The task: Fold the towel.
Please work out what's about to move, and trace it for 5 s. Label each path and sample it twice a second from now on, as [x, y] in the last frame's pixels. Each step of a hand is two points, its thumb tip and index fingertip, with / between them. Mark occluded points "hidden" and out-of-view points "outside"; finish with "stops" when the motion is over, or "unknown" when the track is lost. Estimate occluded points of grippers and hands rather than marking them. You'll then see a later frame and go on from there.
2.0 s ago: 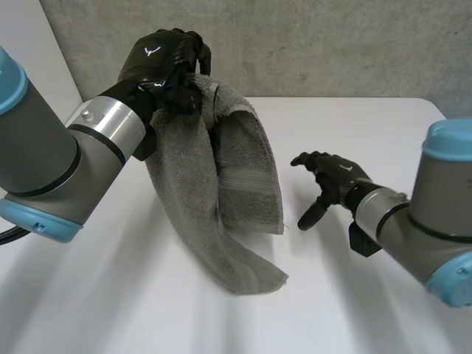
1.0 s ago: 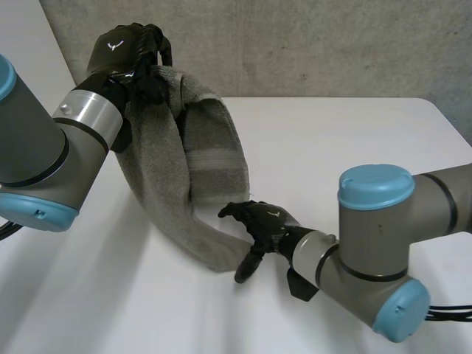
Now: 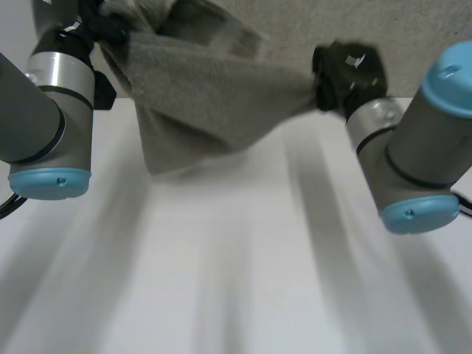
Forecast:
grey towel: [199, 85] [199, 186] [236, 210] [237, 212] [237, 213] [238, 208] [238, 196] [230, 190] [240, 199] [277, 232] [279, 234]
left hand: [124, 35]/[111, 11] [134, 176]/[127, 155] [138, 197]/[121, 136] [201, 212]/[216, 165] [216, 233]/[237, 200] [213, 217]/[232, 193] [197, 167]/[208, 147] [160, 180]/[165, 162] [143, 206]/[144, 178] [159, 249]/[157, 194] [162, 239]/[164, 196]
right hand: [323, 106]/[317, 83] [313, 190]/[301, 170] [350, 186]/[337, 169] [349, 206]/[336, 187] [349, 210]/[336, 191] [349, 194]/[335, 177] [349, 164]/[336, 151] [344, 190]/[331, 174] [371, 216]/[349, 191] [447, 242]/[401, 199] [389, 233]/[352, 199]

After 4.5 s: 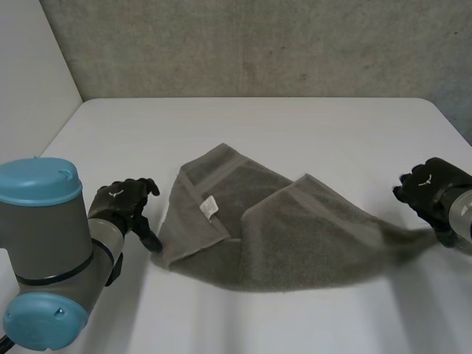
grey towel: [277, 232] [279, 234] [282, 236] [284, 236] [281, 233] [280, 237] [279, 237] [279, 237] [279, 237] [288, 227] [210, 170]
left hand: [159, 249]/[157, 194] [162, 239]/[164, 196] [166, 230]/[172, 198] [164, 215]/[172, 191] [147, 189]/[150, 161] [163, 213]/[172, 171] [191, 250]/[215, 207] [206, 255]/[229, 212] [206, 244]/[224, 218] [186, 179]/[187, 156] [103, 59]/[102, 37]
right hand: [447, 242]/[401, 199] [389, 233]/[352, 199] [331, 225]/[303, 198] [285, 213]/[265, 194] [292, 196]/[274, 185] [310, 219]/[292, 205] [329, 234]/[309, 215] [328, 239]/[308, 220] [329, 240]/[308, 221] [329, 181]/[313, 165] [363, 57]/[355, 38]

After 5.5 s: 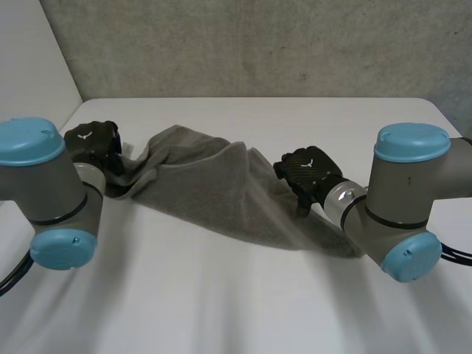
grey towel: [220, 190] [220, 190] [217, 188] [213, 185] [210, 182] [254, 193] [262, 114] [249, 143] [236, 173] [244, 190] [252, 208]
left hand: [119, 172]/[119, 153] [116, 176]/[116, 156] [115, 175]/[115, 155] [114, 173]/[114, 154] [114, 172]/[114, 153] [77, 118]/[80, 93] [109, 43]/[107, 19] [112, 93]/[112, 71] [115, 142]/[117, 123] [119, 153]/[121, 134] [122, 163]/[125, 145]
right hand: [303, 212]/[280, 177] [320, 263]/[296, 224] [330, 250]/[308, 217] [339, 237]/[321, 210] [349, 223]/[333, 204] [459, 125]/[437, 102] [428, 24]/[417, 6] [409, 106]/[394, 88] [389, 188]/[371, 170] [354, 190]/[339, 173] [320, 192]/[306, 177]

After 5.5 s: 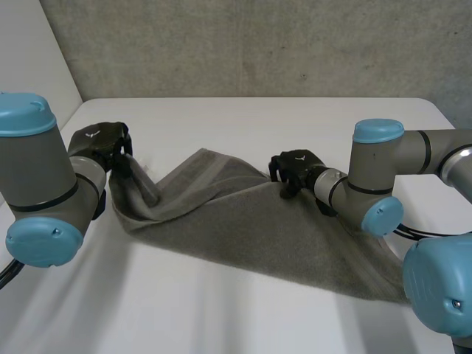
grey towel: [260, 226] [269, 221] [277, 162] [266, 138] [242, 160] [223, 178] stops
left hand: [126, 174]/[130, 156] [126, 171]/[129, 153] [122, 113]/[124, 96] [123, 116]/[122, 89] [127, 183]/[123, 138] [125, 238]/[125, 181] [108, 246]/[132, 200] [113, 238]/[133, 202] [105, 228]/[129, 195] [102, 237]/[127, 202] [100, 241]/[125, 208]
right hand: [285, 195]/[274, 180] [303, 176]/[290, 165] [337, 95]/[325, 80] [352, 91]/[339, 72] [346, 168]/[330, 147] [341, 229]/[324, 206] stops

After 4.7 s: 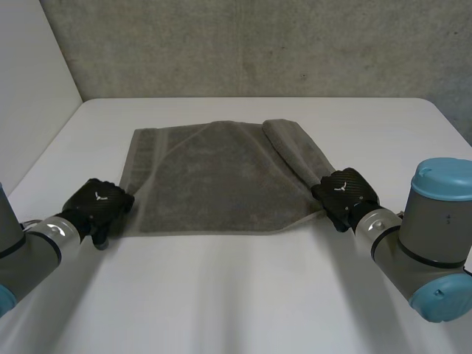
grey towel: [223, 178] [223, 178] [223, 178] [223, 176] [226, 178] [232, 184] [232, 183] [232, 174] [260, 184] [283, 198] [286, 199]
left hand: [101, 246]/[128, 209] [99, 237]/[124, 207] [97, 229]/[119, 204] [100, 226]/[120, 204] [97, 217]/[113, 196] [92, 212]/[105, 194] [91, 211]/[102, 193] [87, 204]/[98, 187] [78, 207]/[90, 188] [124, 239]/[141, 206] [167, 253]/[188, 216]
right hand: [341, 229]/[324, 206] [341, 229]/[323, 206] [340, 229]/[322, 206] [341, 229]/[323, 206] [352, 236]/[332, 204] [367, 252]/[342, 206] [367, 237]/[349, 209] [385, 202]/[371, 183] [439, 205]/[417, 181] [446, 224]/[420, 199] [432, 227]/[408, 203]

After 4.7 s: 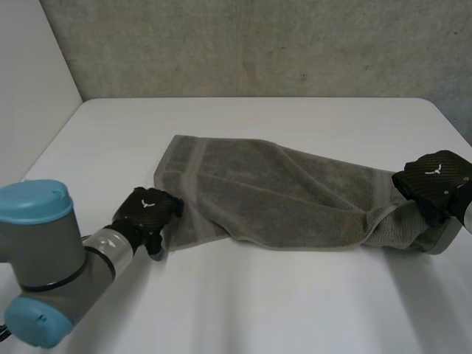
left hand: [158, 257]/[178, 215] [170, 252]/[191, 215] [170, 247]/[187, 212] [172, 236]/[187, 207] [155, 213]/[166, 185] [150, 232]/[168, 193] [152, 250]/[175, 208] [153, 242]/[172, 209] [156, 229]/[173, 206] [114, 206]/[130, 190] [125, 200]/[137, 179]
right hand: [435, 223]/[410, 198] [430, 229]/[407, 206] [428, 232]/[405, 208] [429, 228]/[406, 205] [438, 204]/[417, 179] [438, 201]/[417, 176] [433, 210]/[411, 184] [430, 215]/[408, 188] [429, 218]/[407, 192] [463, 220]/[438, 197] [433, 209]/[407, 192]

